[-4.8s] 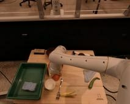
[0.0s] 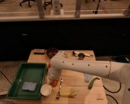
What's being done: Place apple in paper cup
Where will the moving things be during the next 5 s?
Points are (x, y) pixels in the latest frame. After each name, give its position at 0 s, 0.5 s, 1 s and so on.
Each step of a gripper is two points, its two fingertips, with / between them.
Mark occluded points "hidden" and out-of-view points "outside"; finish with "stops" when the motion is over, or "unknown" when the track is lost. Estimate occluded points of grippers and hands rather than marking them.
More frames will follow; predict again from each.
red apple: (54, 83) (54, 83) (53, 83) (50, 83) (48, 84) (45, 85) (43, 85) (44, 88) (46, 90) stops
robot's right gripper: (51, 84)/(50, 85) (51, 85)/(50, 85) (51, 84)/(49, 85) (48, 83)/(47, 84) (44, 85)/(43, 86) (43, 86)/(40, 87) (47, 84)/(35, 90) (49, 83)/(32, 91) (49, 83)/(33, 90) (50, 82)/(33, 90) (51, 82)/(35, 89)

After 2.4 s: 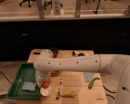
red apple: (45, 85) (44, 85) (44, 87) (46, 89) (47, 90) stops
robot's right gripper: (43, 86)/(41, 87) (46, 85)/(36, 90) (49, 83)/(32, 91) (49, 83)/(33, 90) (50, 83)/(33, 90) (51, 82)/(35, 89) stops

